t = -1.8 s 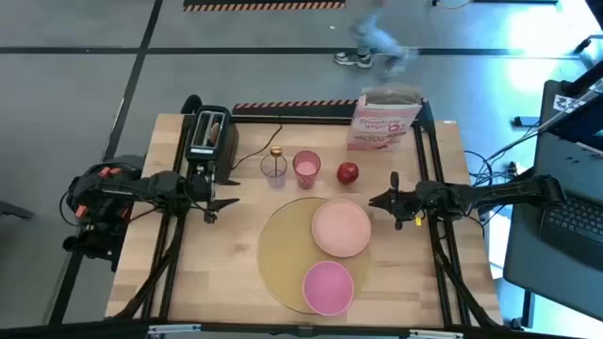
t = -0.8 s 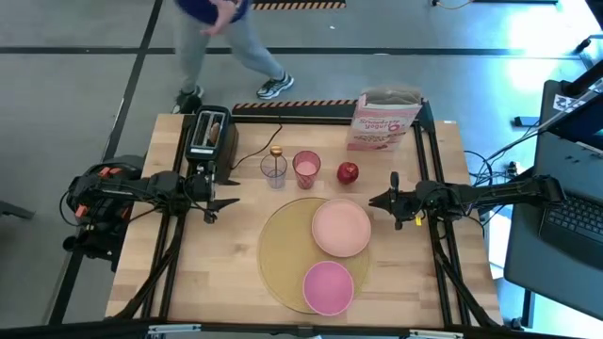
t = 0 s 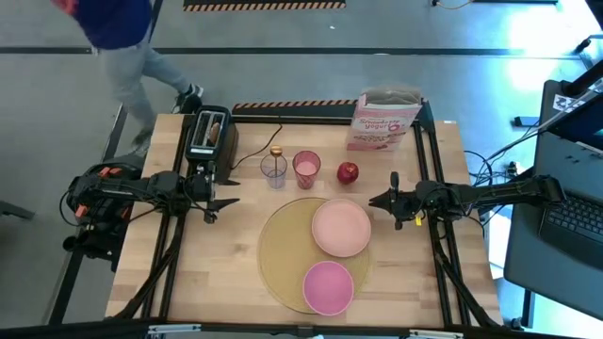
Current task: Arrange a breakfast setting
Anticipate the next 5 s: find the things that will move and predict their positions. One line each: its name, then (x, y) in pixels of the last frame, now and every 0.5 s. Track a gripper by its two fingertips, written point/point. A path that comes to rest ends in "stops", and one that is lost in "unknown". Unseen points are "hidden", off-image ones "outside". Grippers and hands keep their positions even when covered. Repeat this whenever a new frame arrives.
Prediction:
robot's left gripper: (241, 185)/(240, 199) (241, 185)/(240, 199) (241, 185)/(240, 199) (240, 183)/(239, 197) (239, 182)/(239, 195) (239, 180)/(238, 193) (230, 178)/(227, 193) (228, 174)/(226, 190) (266, 162)/(266, 178) (291, 141)/(292, 156) (286, 124)/(287, 137)
robot's right gripper: (369, 203)/(369, 202) (369, 203)/(369, 201) (369, 201)/(369, 200) (371, 187)/(371, 185) (369, 200)/(369, 199) (369, 202)/(369, 200) (370, 197)/(370, 195) (387, 182)/(387, 181) (345, 168)/(345, 166) (390, 92)/(391, 91) (409, 109)/(410, 108)

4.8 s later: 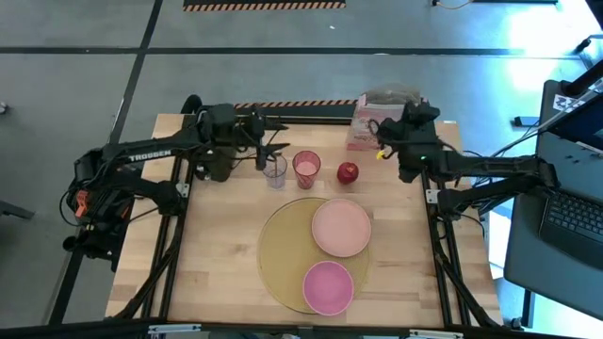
robot's left gripper: (289, 128)/(290, 142) (296, 118)/(297, 131) (330, 110)/(330, 122) (335, 111)/(335, 122) (333, 111)/(333, 123) (338, 117)/(338, 129) (335, 108)/(336, 121) (337, 110)/(337, 122) stops
robot's right gripper: (408, 104)/(409, 103) (394, 106)/(395, 105) (381, 114)/(382, 113) (424, 110)/(425, 109) (430, 113)/(431, 112) (445, 109)/(447, 109) (440, 127)/(441, 126) (424, 126)/(424, 125) (413, 127)/(413, 127) (402, 129)/(402, 129) (405, 127)/(406, 126)

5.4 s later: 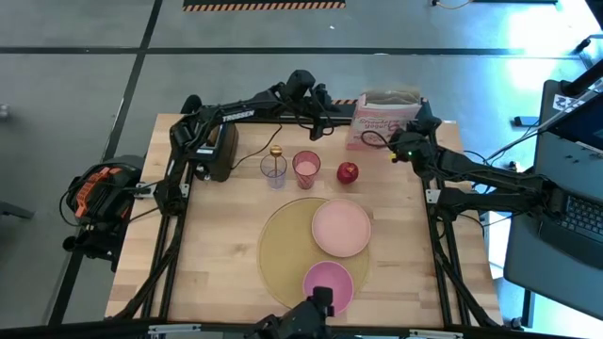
pink granola bag: (383, 119) (383, 118) (383, 118) (383, 119) (382, 119) (381, 119) (379, 119) (377, 119) (369, 120) (359, 120) (354, 121)
robot's left gripper: (343, 114)/(342, 126) (346, 110)/(346, 123) (351, 110)/(351, 122) (348, 108)/(350, 120) (342, 116)/(342, 127) (338, 123)/(338, 134) (335, 125)/(335, 136) (325, 122)/(325, 132) (314, 115)/(313, 125) (318, 119)/(316, 130) (321, 123)/(319, 135)
robot's right gripper: (410, 123)/(411, 122) (405, 122)/(406, 121) (405, 122)/(406, 121) (391, 122)/(392, 121) (387, 114)/(392, 101) (379, 109)/(380, 96) (380, 119)/(381, 110) (374, 115)/(374, 114) (357, 119)/(357, 119) (350, 114)/(350, 114) (345, 116)/(345, 116)

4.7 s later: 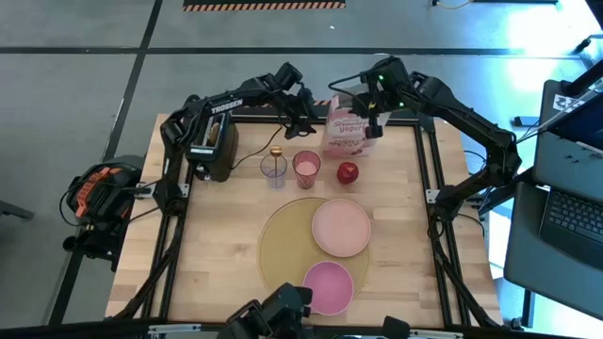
robot's left gripper: (320, 123)/(318, 133) (320, 122)/(319, 134) (324, 122)/(323, 138) (325, 124)/(325, 141) (330, 127)/(329, 144) (337, 128)/(335, 145) (340, 131)/(338, 147) stops
robot's right gripper: (350, 110)/(350, 110) (340, 119)/(340, 119) (340, 119)/(340, 119) (340, 119)/(340, 119) (341, 119)/(341, 119) (339, 124)/(339, 124) (338, 125)/(338, 125) (338, 125)/(338, 125) (339, 123)/(339, 123) (342, 120)/(342, 120) (350, 116)/(350, 116)

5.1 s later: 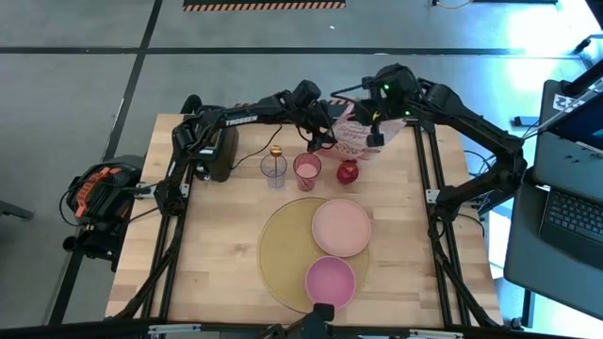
pink granola bag: (361, 128) (360, 128) (356, 128) (351, 118) (338, 105) (327, 125) (317, 156) (300, 170) (285, 214) (282, 250) (282, 249)
robot's left gripper: (340, 133)/(338, 143) (337, 132)/(336, 139) (335, 131)/(334, 138) (324, 115)/(324, 122) (304, 103)/(304, 111) (293, 120)/(291, 129) (287, 134)/(285, 144) (266, 151)/(263, 160) (244, 198)/(241, 208) (247, 227)/(244, 236) (250, 227)/(246, 236)
robot's right gripper: (350, 117)/(350, 117) (350, 116)/(350, 115) (362, 109)/(362, 101) (398, 116)/(400, 106) (402, 148)/(403, 139) (398, 151)/(402, 142) (394, 153)/(397, 145) (388, 157)/(392, 149) (385, 159)/(389, 152) stops

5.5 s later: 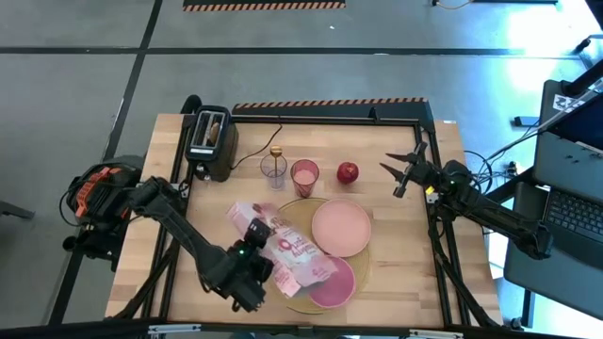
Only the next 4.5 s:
pink granola bag: (283, 249) (289, 252) (295, 250) (297, 244) (298, 239) (303, 240) stops
robot's left gripper: (263, 232)/(259, 238) (269, 234)/(265, 239) (276, 235)/(271, 238) (281, 228)/(276, 230) (283, 229)/(277, 229) (286, 230)/(281, 231) stops

